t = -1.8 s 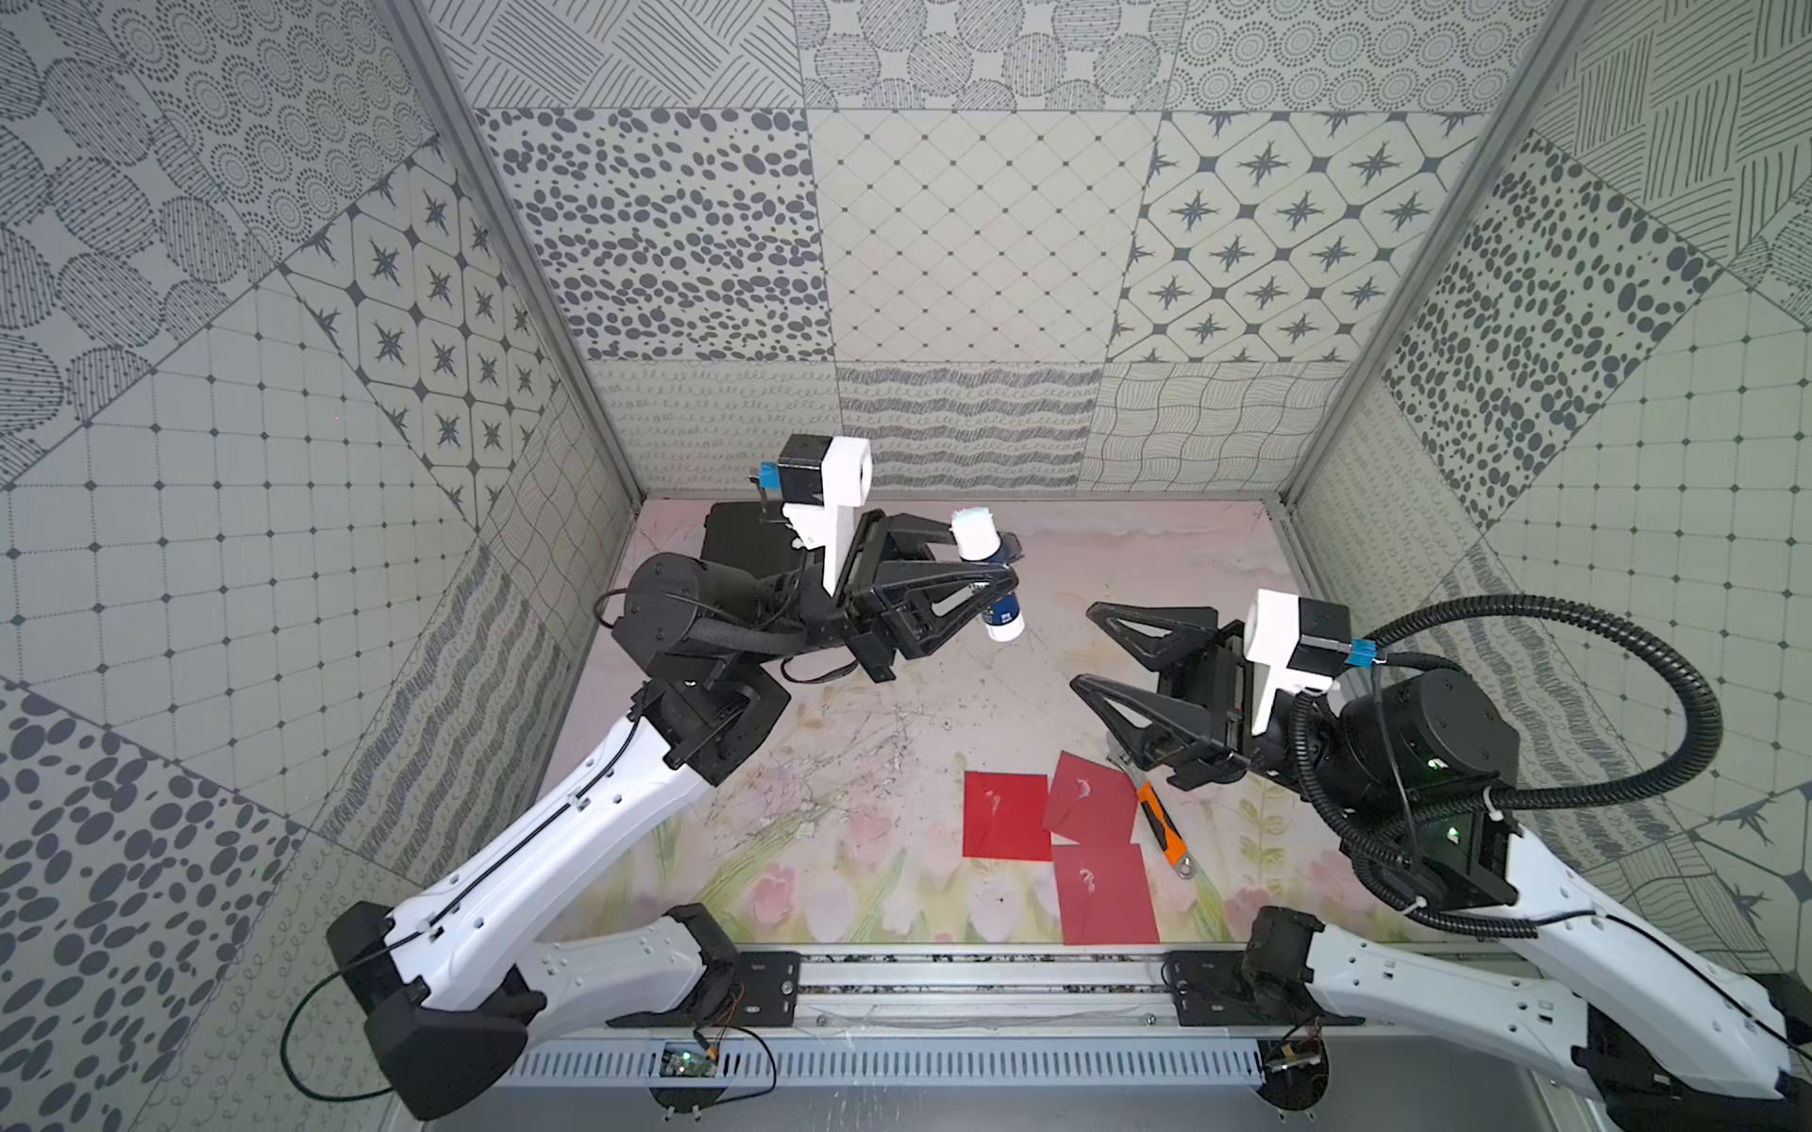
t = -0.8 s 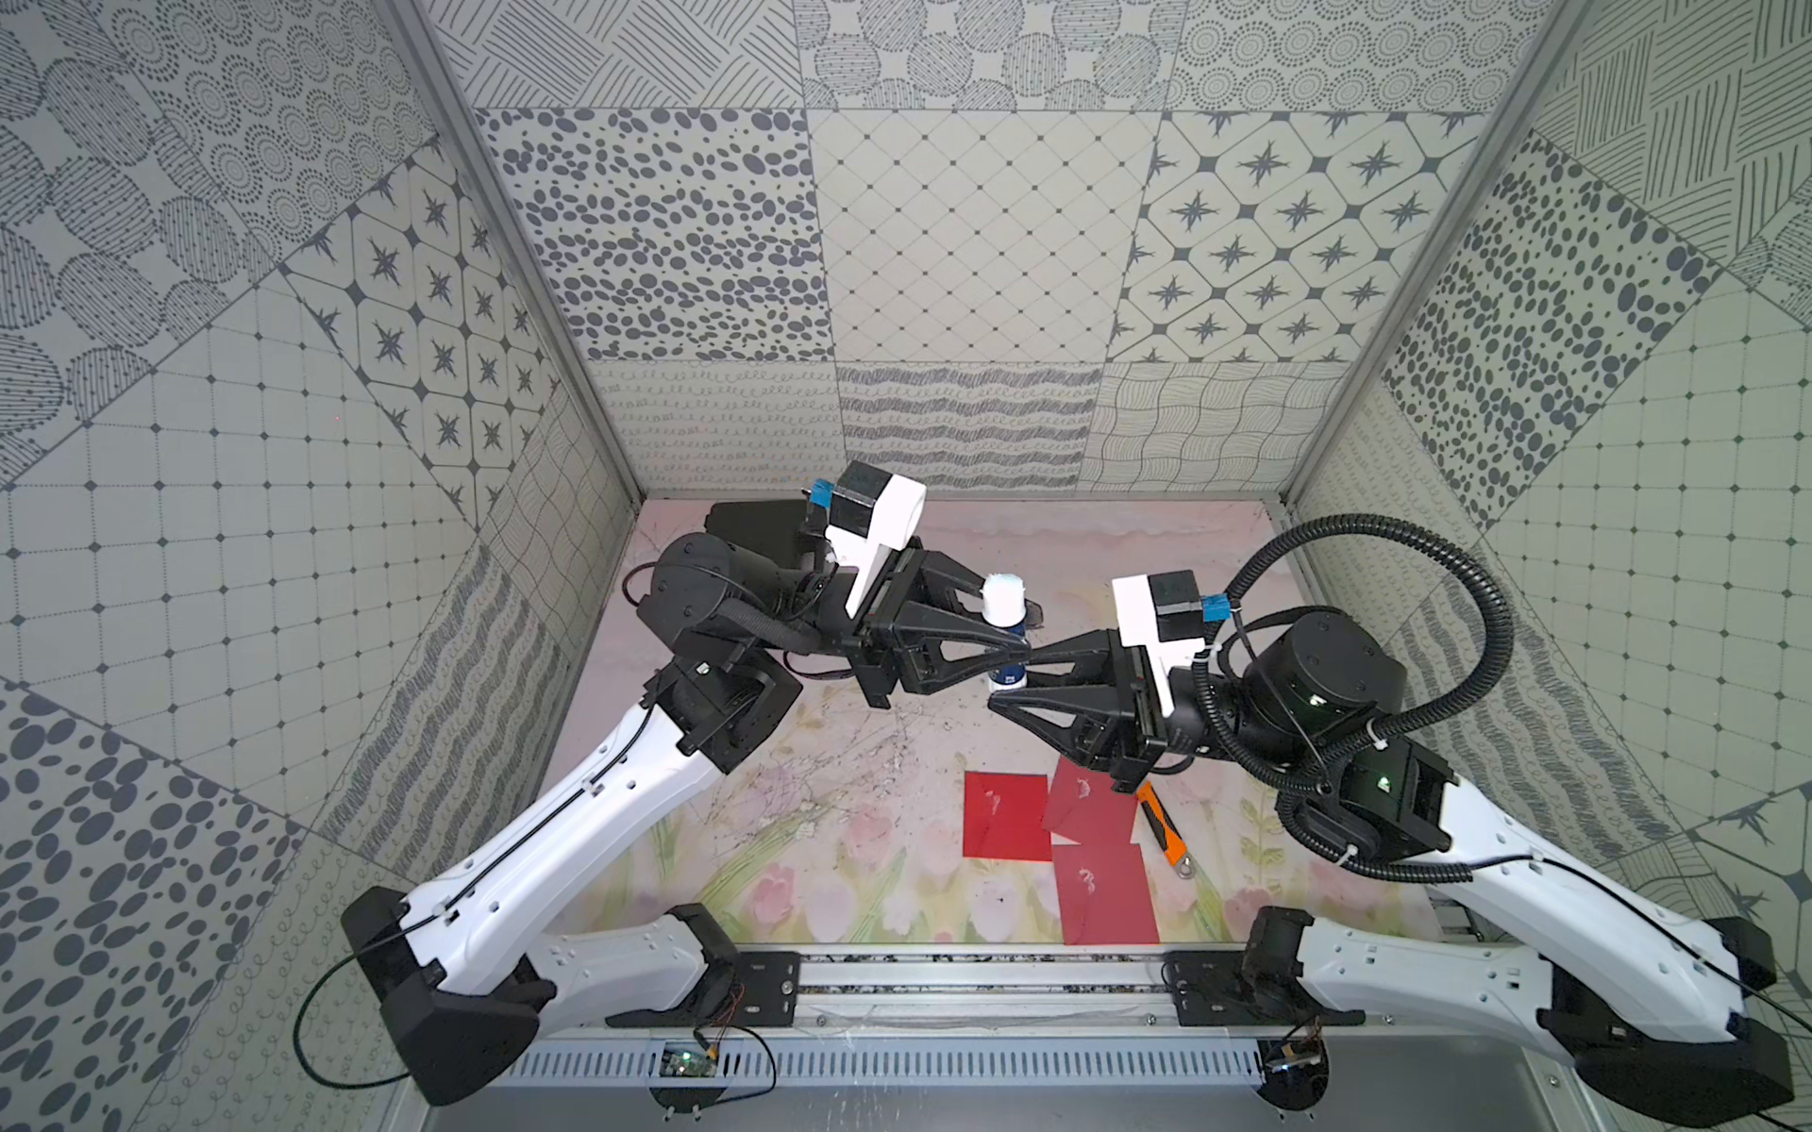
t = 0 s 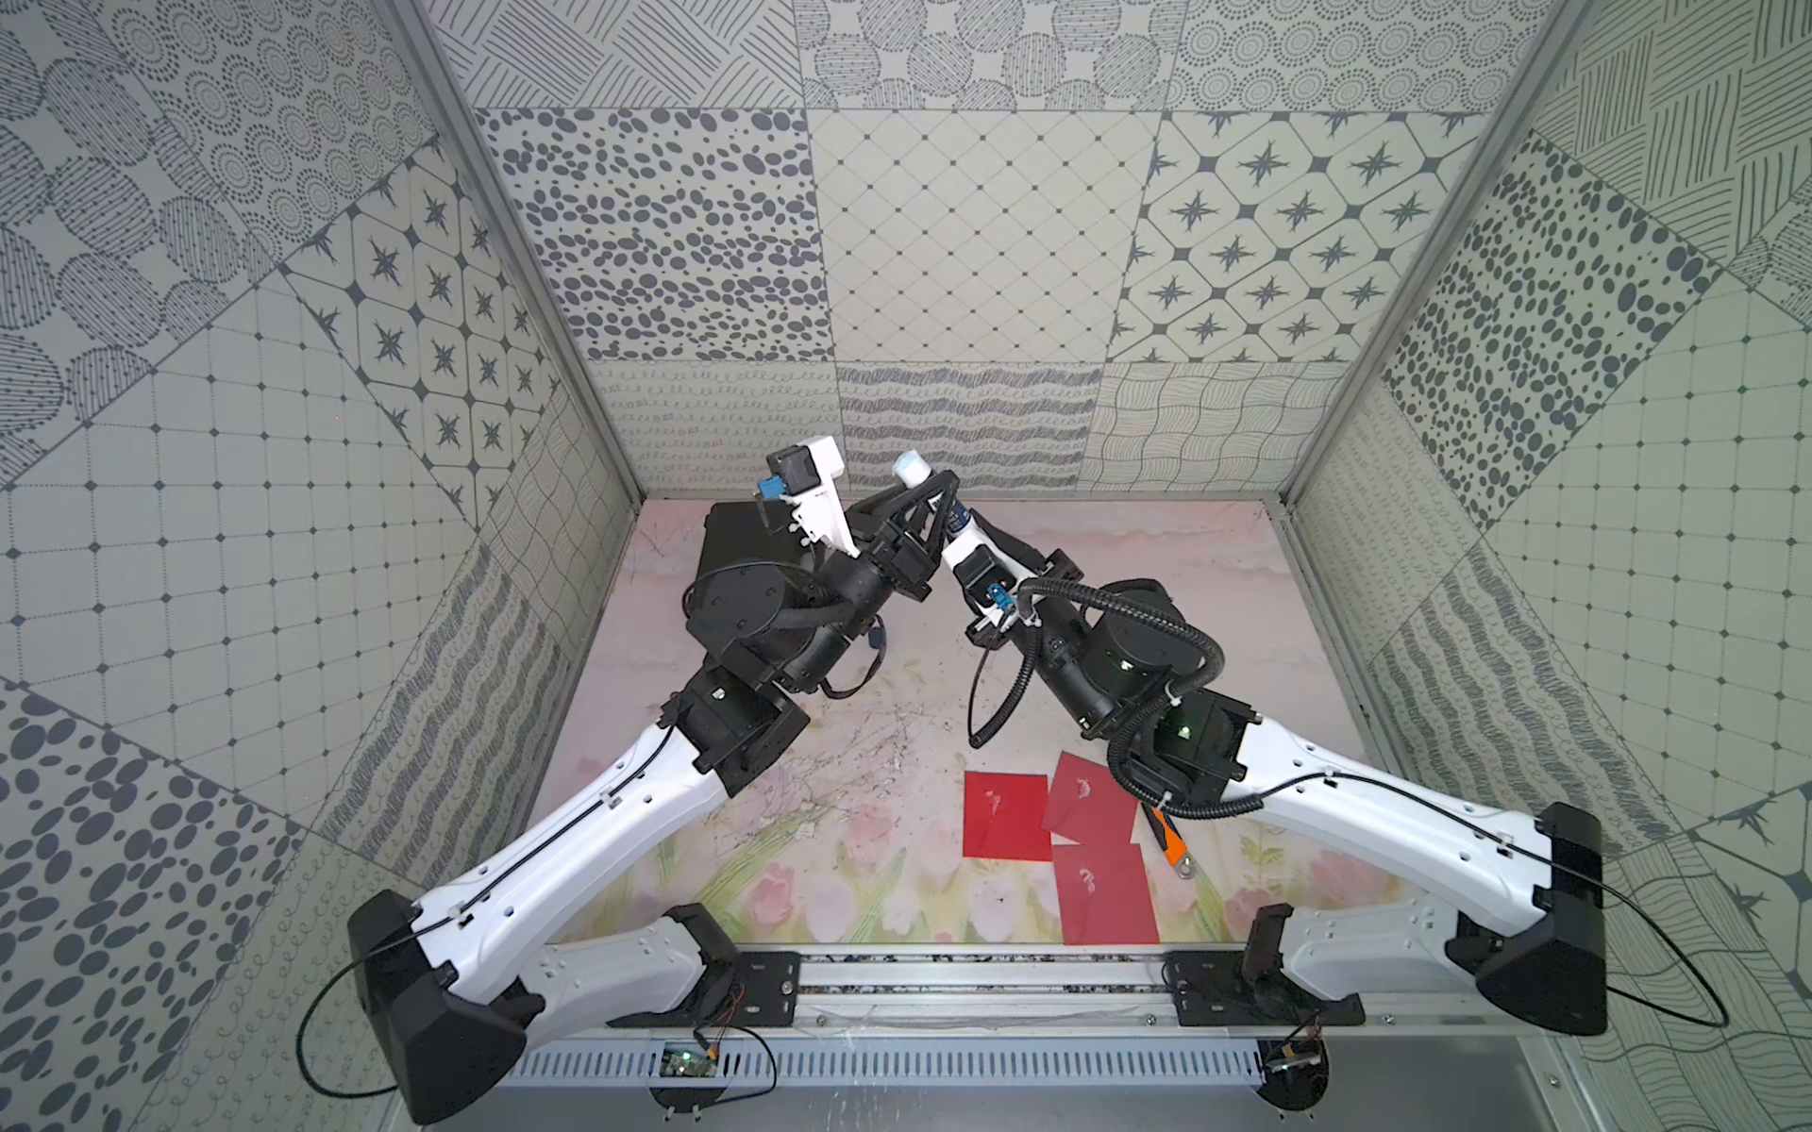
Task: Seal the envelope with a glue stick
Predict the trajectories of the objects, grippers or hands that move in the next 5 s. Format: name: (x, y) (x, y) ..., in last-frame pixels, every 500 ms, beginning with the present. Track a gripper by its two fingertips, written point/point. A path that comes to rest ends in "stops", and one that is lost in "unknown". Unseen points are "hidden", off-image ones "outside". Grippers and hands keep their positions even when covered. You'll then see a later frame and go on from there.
blue and white glue stick: (937, 501) (978, 507) (978, 515) (964, 525) (952, 531) (954, 530) (953, 520) (950, 507) stops
robot's left gripper: (942, 476)/(956, 478) (985, 485)/(995, 489) (997, 474)/(994, 494) (983, 492)/(975, 519) (972, 499)/(964, 526) (971, 492)/(966, 518) (975, 488)/(971, 513) (959, 469)/(958, 492) (970, 466)/(970, 485) stops
robot's right gripper: (953, 529)/(973, 512) (1030, 550)/(1066, 508) (1033, 608)/(1038, 546) (1009, 587)/(1010, 534) (998, 593)/(996, 541) (1000, 600)/(996, 544) (995, 569)/(994, 544) (971, 565)/(989, 536) (957, 549)/(994, 497) (957, 532)/(985, 493) (960, 523)/(982, 495)

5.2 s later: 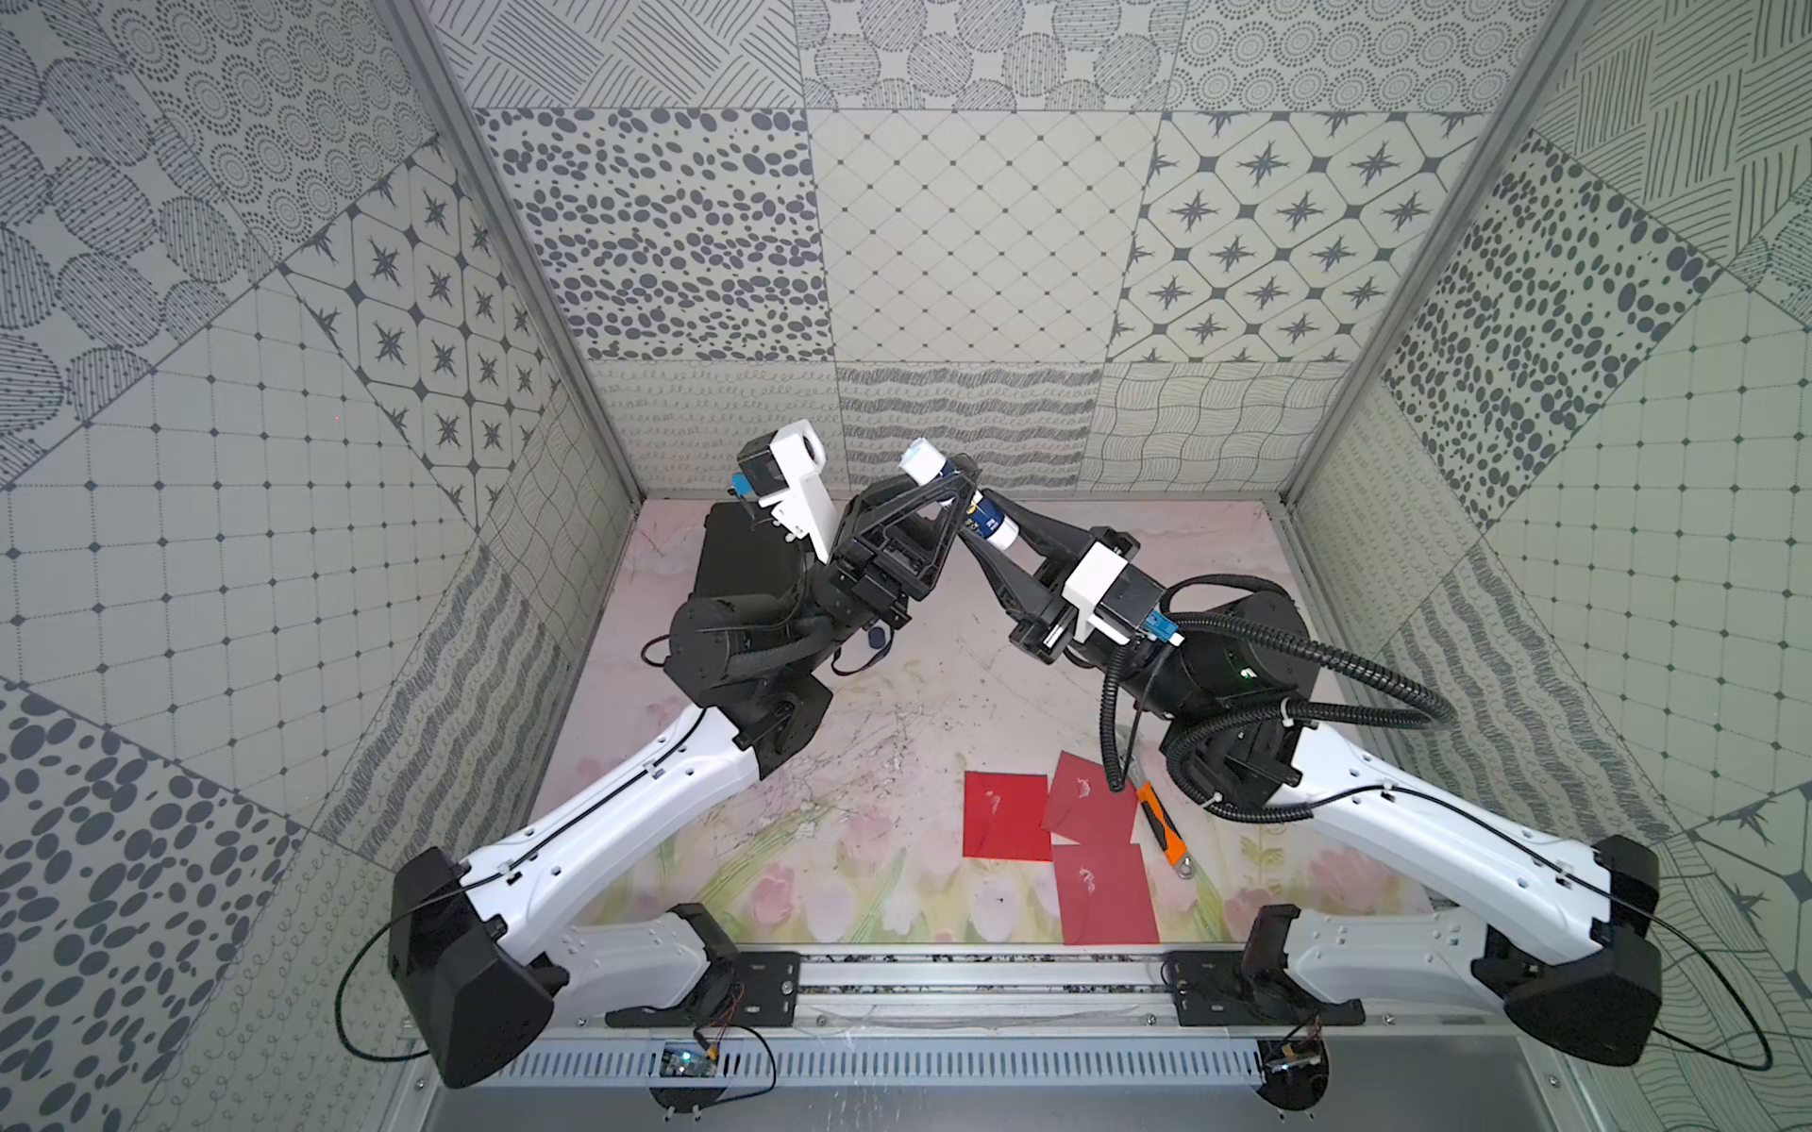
blue and white glue stick: (960, 498) (991, 500) (1033, 512) (1062, 577) (1062, 586) (1062, 588) (1061, 589) (1059, 589) (1054, 581) (1058, 550) (1067, 539)
blue glue stick cap: (878, 640) hidden hidden hidden hidden (878, 640) (878, 638) (878, 630) hidden (948, 509) (950, 493)
robot's left gripper: (970, 462)/(970, 477) (951, 494)/(959, 516) (927, 549)/(953, 554) (896, 622)/(926, 624) (877, 637)/(904, 640) (868, 631)/(892, 634) (872, 631)/(891, 633) (873, 627)/(888, 629) (892, 575)/(907, 575) (935, 505)/(946, 507) (947, 468)/(947, 477)
robot's right gripper: (960, 521)/(981, 494) (982, 505)/(1005, 483) (1024, 531)/(1043, 519) (1051, 590)/(1068, 583) (1059, 598)/(1075, 591) (1060, 601)/(1076, 595) (1059, 602)/(1075, 595) (1058, 602)/(1074, 596) (1053, 598)/(1068, 590) (1061, 570)/(1072, 553) (1079, 570)/(1086, 545)

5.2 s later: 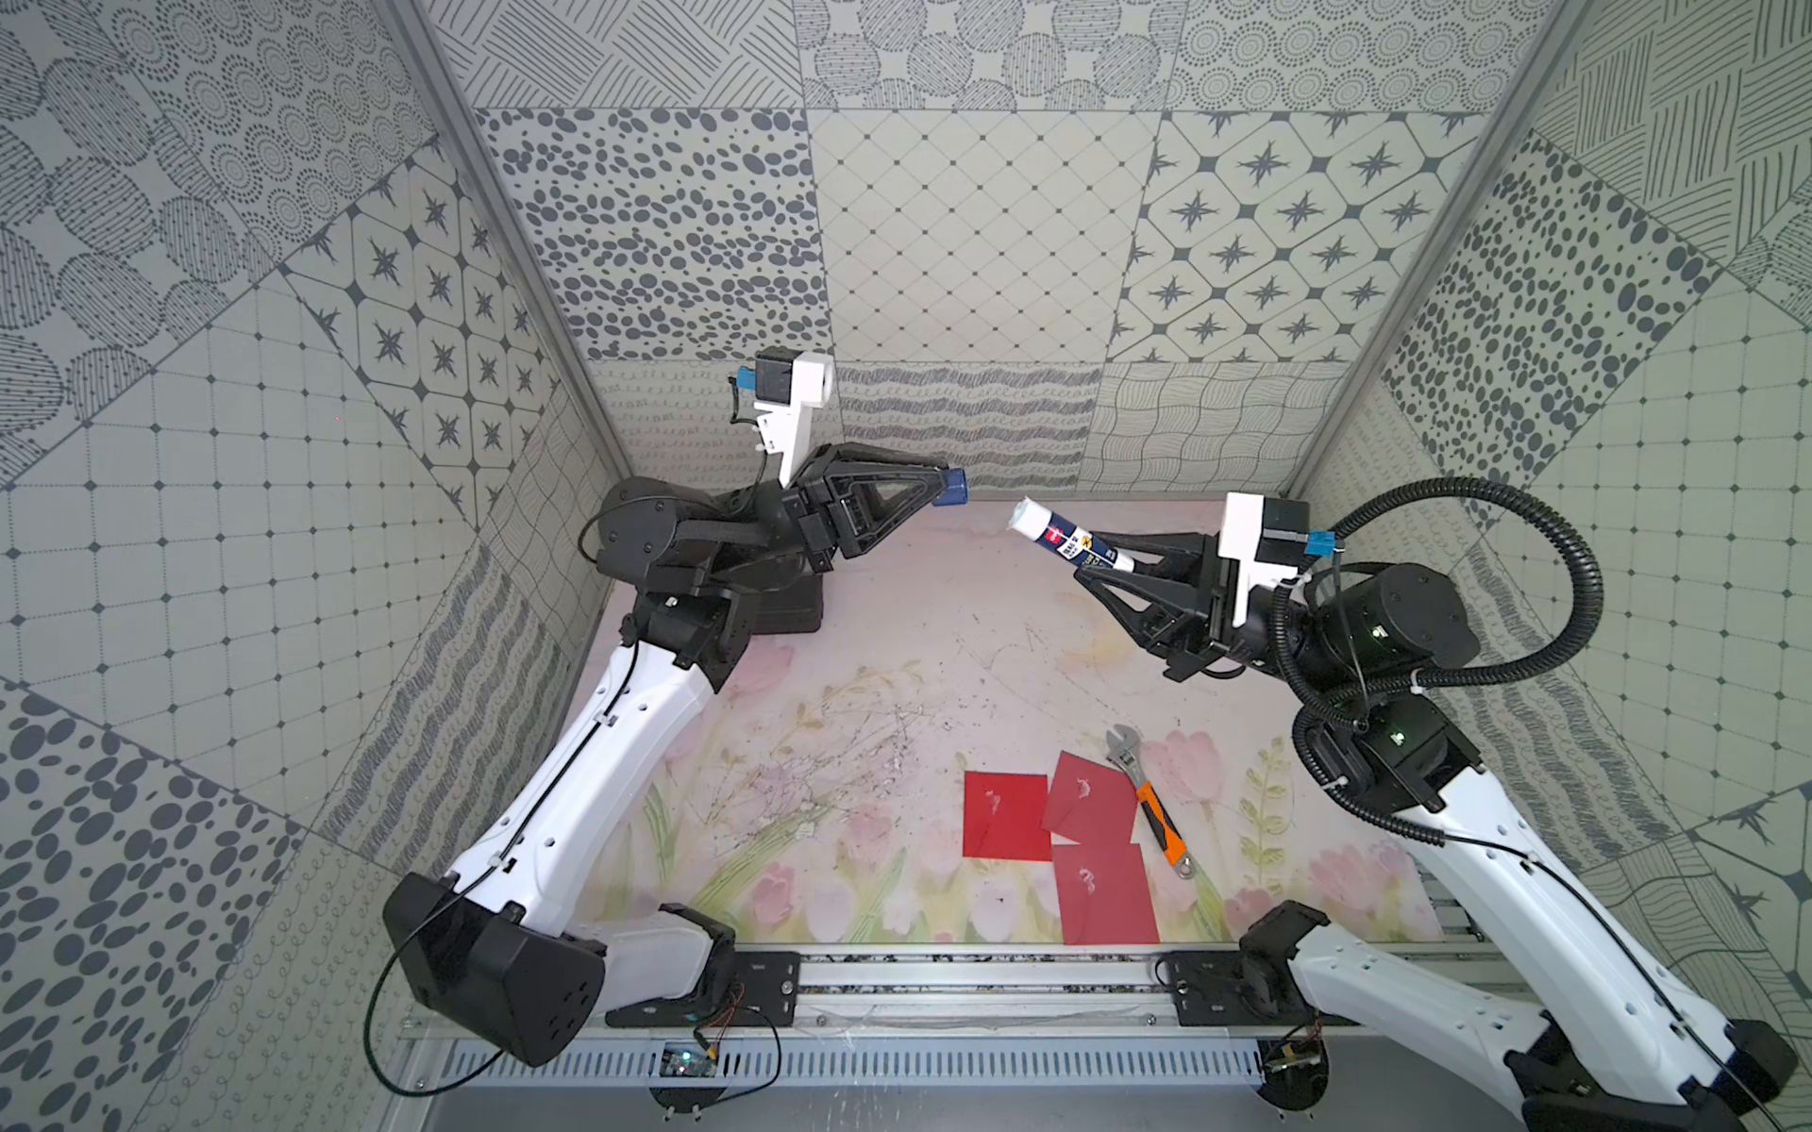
blue and white glue stick: (1070, 538) (1050, 511) (1031, 505) (1023, 510) (1020, 551) (1015, 588) (1015, 606) (1015, 618) (1005, 614) (992, 635) (982, 679)
blue glue stick cap: (951, 487) (948, 488) (948, 487) (949, 490) (953, 533) (954, 574) (962, 597) (975, 611) (978, 602) (971, 621) (968, 665)
robot's left gripper: (946, 466)/(943, 477) (942, 468)/(936, 480) (944, 464)/(938, 476) (948, 467)/(942, 479) (955, 511)/(948, 523) (957, 556)/(953, 566) (964, 579)/(962, 588) (984, 601)/(983, 609) (984, 581)/(985, 589) (903, 580)/(926, 600) (868, 624)/(901, 633)
robot's right gripper: (1079, 566)/(1086, 541) (1059, 529)/(1065, 504) (1041, 533)/(1046, 507) (1031, 538)/(1036, 512) (1038, 579)/(1041, 553) (1037, 613)/(1039, 589) (1029, 626)/(1031, 605) (1025, 645)/(1028, 626) (1020, 645)/(1026, 626) (1009, 663)/(1019, 649) (986, 701)/(999, 691)

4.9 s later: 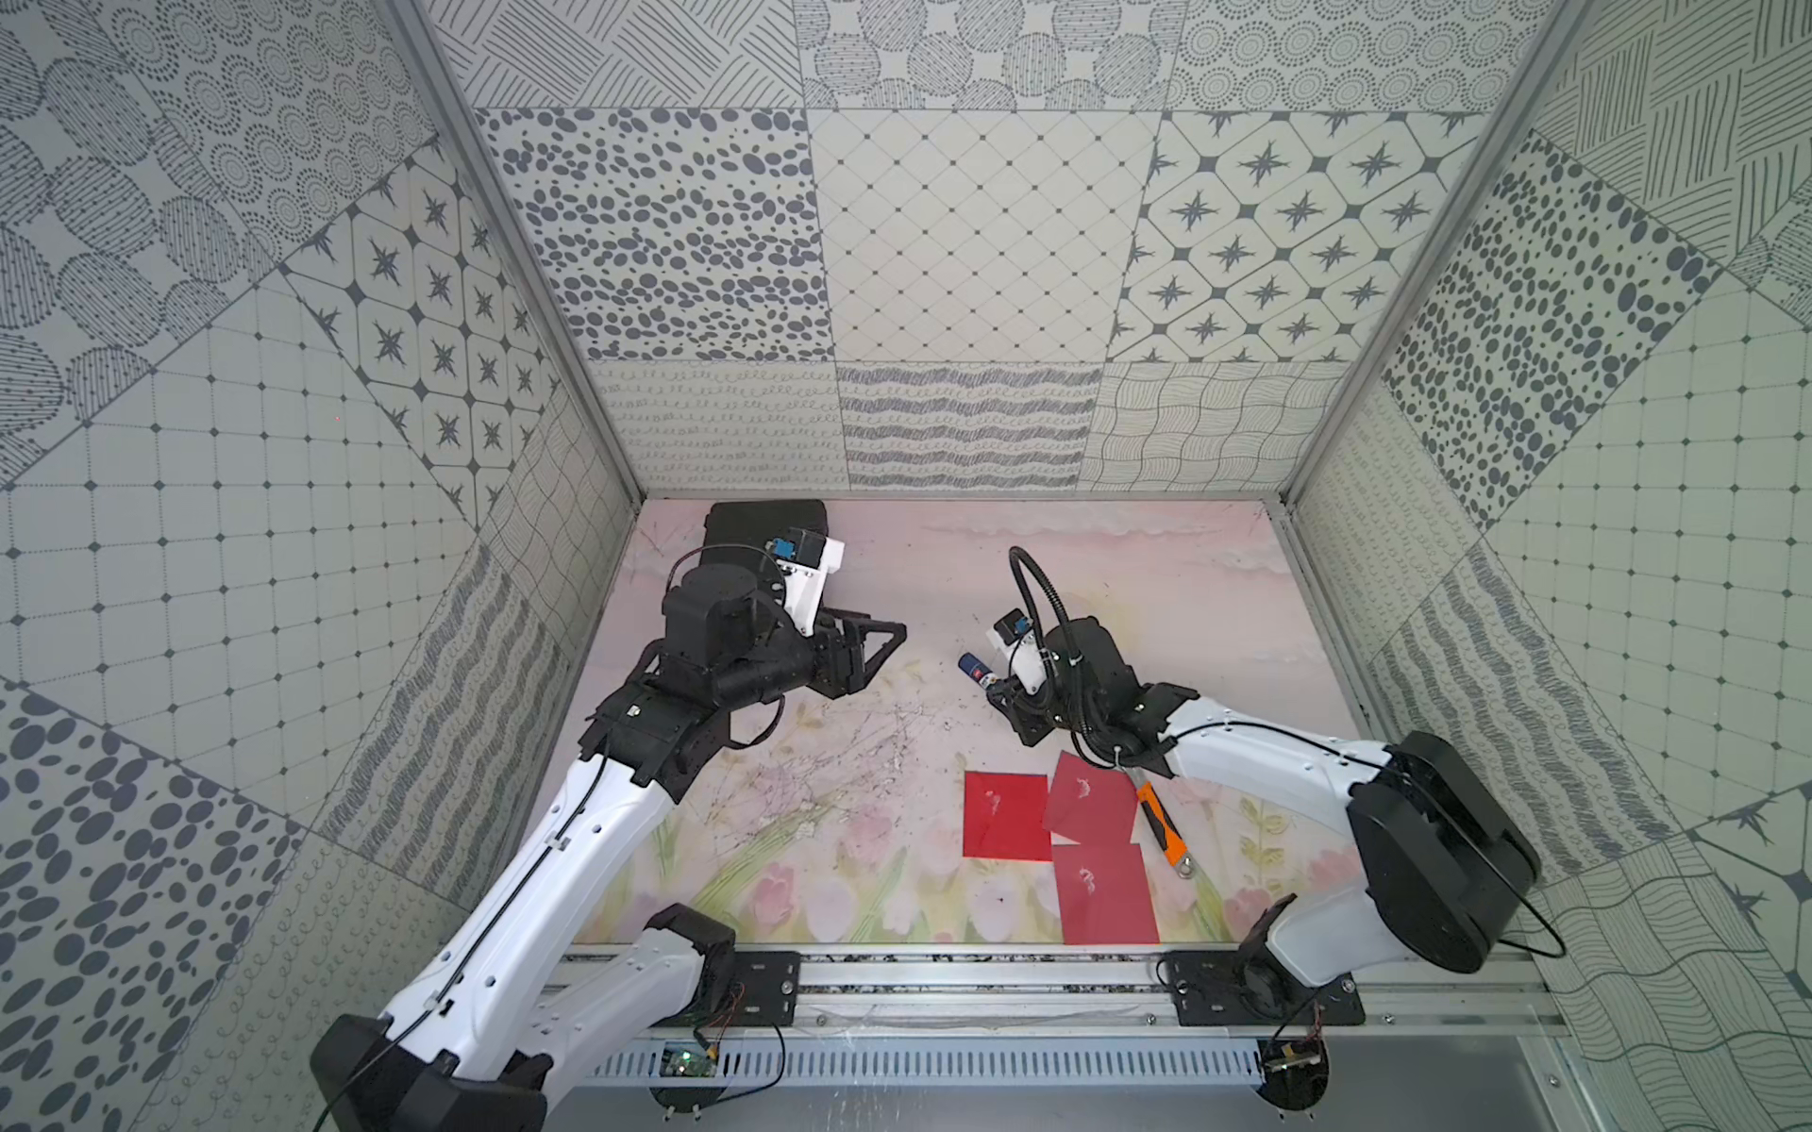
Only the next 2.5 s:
robot's left gripper: (871, 618)/(903, 629) (848, 644)/(887, 647) (774, 669)/(843, 663) (721, 692)/(788, 689) (713, 674)/(779, 669) (718, 660)/(784, 655)
robot's right gripper: (988, 698)/(1001, 688) (983, 705)/(1003, 693) (1086, 616)/(1148, 610) (1182, 667)/(1250, 675) (1157, 653)/(1221, 657) (1151, 646)/(1215, 647)

